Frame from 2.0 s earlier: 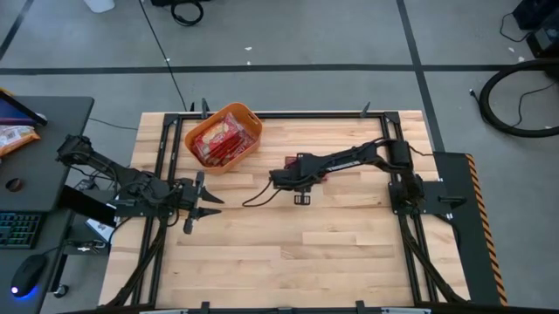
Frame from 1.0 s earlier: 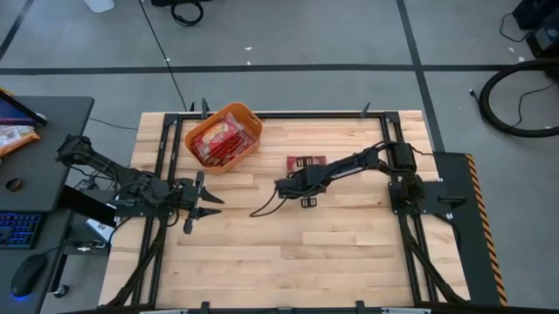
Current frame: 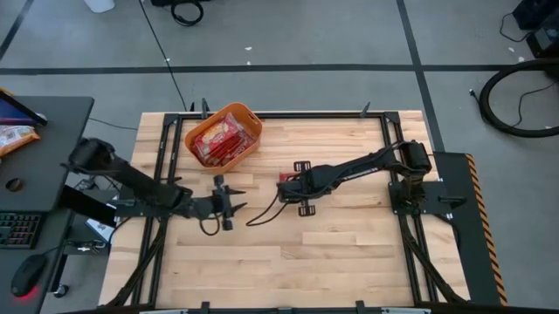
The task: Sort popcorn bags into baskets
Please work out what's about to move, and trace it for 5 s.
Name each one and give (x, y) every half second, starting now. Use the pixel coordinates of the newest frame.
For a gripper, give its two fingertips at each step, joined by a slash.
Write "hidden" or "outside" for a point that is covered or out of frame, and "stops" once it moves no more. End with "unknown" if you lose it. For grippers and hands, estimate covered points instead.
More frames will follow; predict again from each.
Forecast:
red popcorn bag: (300, 184) (293, 190) (287, 193) (280, 190) (263, 170) (234, 150) (222, 141) (218, 138) (217, 138) stops
robot's left gripper: (246, 193)/(247, 203) (258, 191)/(260, 203) (273, 197)/(273, 208) (271, 199)/(271, 200) (252, 178)/(253, 179) (222, 156)/(222, 158) (210, 141)/(213, 144) (205, 139)/(213, 145) (201, 137)/(209, 141) (202, 142)/(209, 147) (202, 142)/(210, 148)
robot's right gripper: (299, 189)/(299, 189) (294, 201)/(294, 201) (283, 205)/(283, 205) (286, 205)/(285, 200) (297, 191)/(297, 185) (303, 192)/(304, 186) (299, 192)/(300, 186) (299, 193)/(300, 187) (298, 195)/(299, 188) (298, 197)/(299, 191) (295, 197)/(295, 191)

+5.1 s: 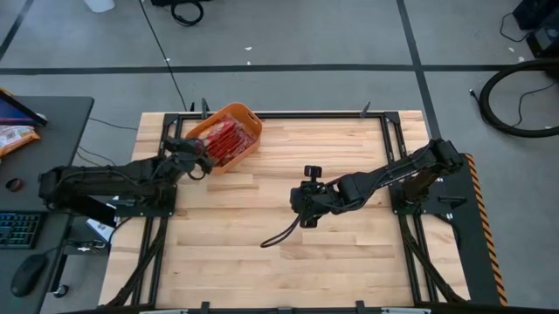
robot's left gripper: (197, 138)/(208, 144) (200, 137)/(212, 145) (215, 154)/(221, 164) (219, 172)/(220, 182) (213, 170)/(214, 178) (214, 172)/(215, 180) stops
robot's right gripper: (295, 197)/(295, 191) (294, 197)/(295, 191) (299, 197)/(300, 190) (305, 194)/(305, 188) (325, 180)/(326, 175) (335, 176)/(336, 172) (343, 173)/(343, 167) stops

